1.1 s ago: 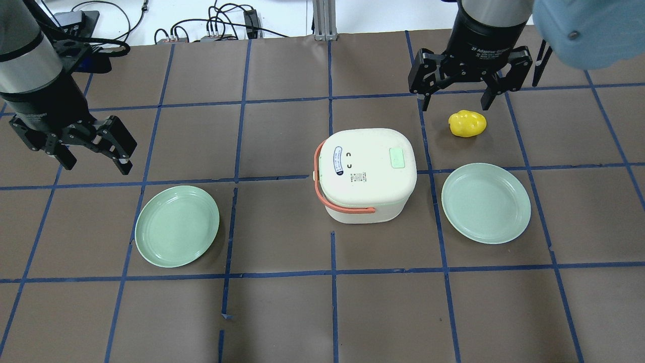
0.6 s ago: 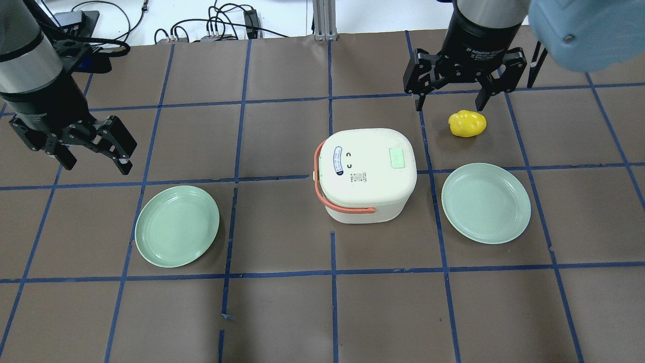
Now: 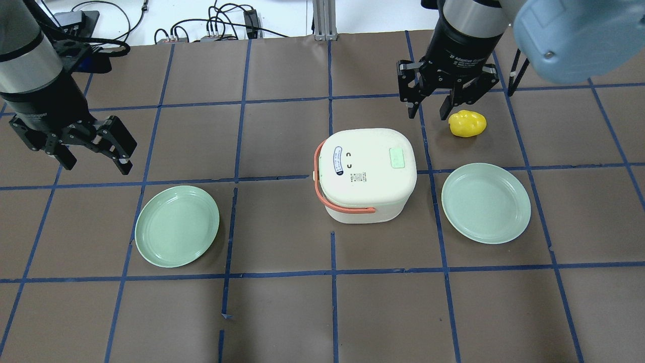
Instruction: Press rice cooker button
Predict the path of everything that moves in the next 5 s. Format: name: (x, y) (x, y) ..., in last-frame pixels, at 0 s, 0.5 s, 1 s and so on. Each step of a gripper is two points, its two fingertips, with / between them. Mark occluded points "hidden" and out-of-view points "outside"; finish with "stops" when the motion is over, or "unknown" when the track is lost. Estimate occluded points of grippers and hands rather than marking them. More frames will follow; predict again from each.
white rice cooker lid: (367, 166) (367, 166) (367, 166) (367, 166) (367, 166) (367, 166) (367, 166) (368, 164) (368, 160) (324, 142) (324, 142)
robot's right gripper: (407, 115)/(441, 117) (413, 132)/(413, 132) (401, 139)/(401, 139) (397, 146)/(397, 146) (396, 150)/(396, 150) (395, 151)/(395, 151) (395, 154)/(395, 154) (395, 146)/(396, 146) (388, 96)/(425, 100) (403, 82)/(453, 82) (411, 90)/(461, 88)

